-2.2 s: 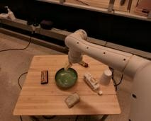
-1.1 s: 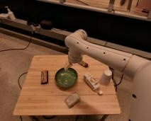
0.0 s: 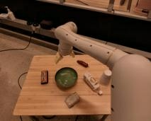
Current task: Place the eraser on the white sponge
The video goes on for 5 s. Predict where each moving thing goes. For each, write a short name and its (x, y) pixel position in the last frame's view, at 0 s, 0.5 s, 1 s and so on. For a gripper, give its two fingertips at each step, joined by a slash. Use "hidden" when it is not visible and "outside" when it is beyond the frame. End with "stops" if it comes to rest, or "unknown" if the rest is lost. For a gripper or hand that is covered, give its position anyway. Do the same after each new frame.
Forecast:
robot's right gripper: (73, 59)/(58, 65) (60, 57)/(46, 63) (57, 57)/(44, 64) (55, 59)/(41, 65) (56, 65)/(41, 71) (56, 69)/(41, 74) (53, 69)/(38, 74) (52, 71)/(37, 76) (53, 73)/(38, 78) stops

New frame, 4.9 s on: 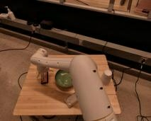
black eraser with orange label: (45, 77) (45, 77) (45, 77) (45, 77) (45, 77) (45, 77) (46, 77) (45, 77) (50, 76) (53, 76) (53, 77)
robot's right gripper: (53, 73)/(39, 78) (52, 73)/(39, 79) (50, 74)/(40, 79) (50, 75)/(41, 79) (51, 75)/(41, 79) (51, 75)/(41, 79) (48, 76)/(44, 78) (47, 75)/(43, 77) (52, 73)/(48, 74) (54, 74)/(53, 75) (54, 74)/(53, 75)

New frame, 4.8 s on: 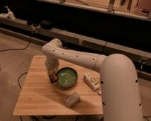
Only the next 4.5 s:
black eraser with orange label: (53, 76) (52, 78) (56, 83) (60, 87) (63, 92) (67, 98) (71, 101) (73, 101) (74, 101) (74, 101)
robot's right gripper: (54, 74)/(53, 75) (53, 77)/(52, 77) (54, 86)/(53, 86) (56, 91)/(54, 91) (66, 89)/(65, 89) (71, 93)/(70, 92) (74, 97)/(73, 97) (76, 97)/(75, 97) (76, 96)/(75, 96) (81, 99)/(71, 97)

